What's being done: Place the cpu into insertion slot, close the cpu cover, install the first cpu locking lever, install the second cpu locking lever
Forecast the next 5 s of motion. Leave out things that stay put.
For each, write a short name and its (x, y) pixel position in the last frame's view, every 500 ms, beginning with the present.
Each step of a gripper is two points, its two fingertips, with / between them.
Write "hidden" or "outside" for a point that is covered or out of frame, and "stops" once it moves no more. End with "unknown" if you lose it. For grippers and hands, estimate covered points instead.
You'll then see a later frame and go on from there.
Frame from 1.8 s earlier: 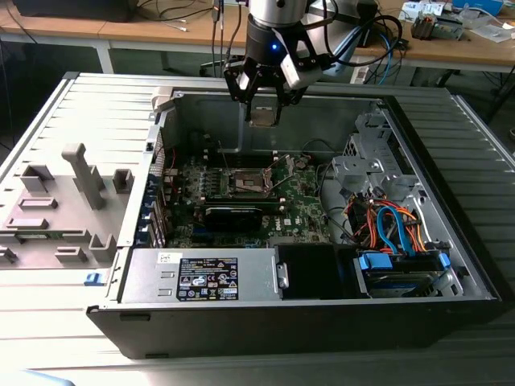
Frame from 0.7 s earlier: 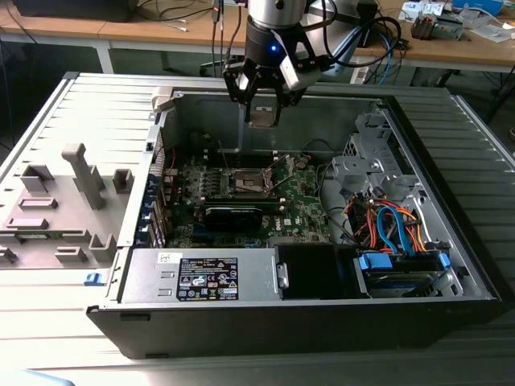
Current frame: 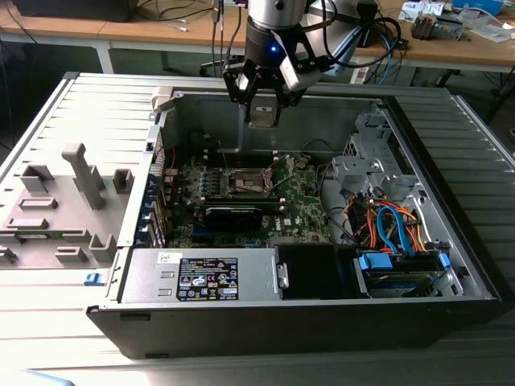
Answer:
square silver CPU: (262, 120) (262, 121) (261, 122) (261, 123) (261, 125) (261, 125) (261, 125) (260, 130) stops
gripper: (274, 123)/(249, 121) (273, 124)/(249, 123) (273, 126)/(248, 124) (273, 126)/(248, 125) (273, 128)/(248, 127) (272, 129)/(248, 127) (272, 129)/(248, 128) (272, 132)/(247, 131) stops

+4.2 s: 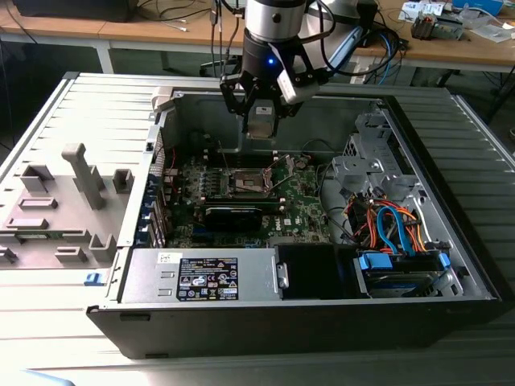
square silver CPU: (260, 130) (260, 131) (260, 132) (259, 133) (259, 133) (259, 136) (258, 139) stops
gripper: (272, 133)/(247, 132) (272, 133)/(247, 132) (272, 134)/(247, 132) (271, 135)/(247, 133) (271, 136)/(246, 135) (271, 139)/(246, 138) (271, 143)/(246, 142) stops

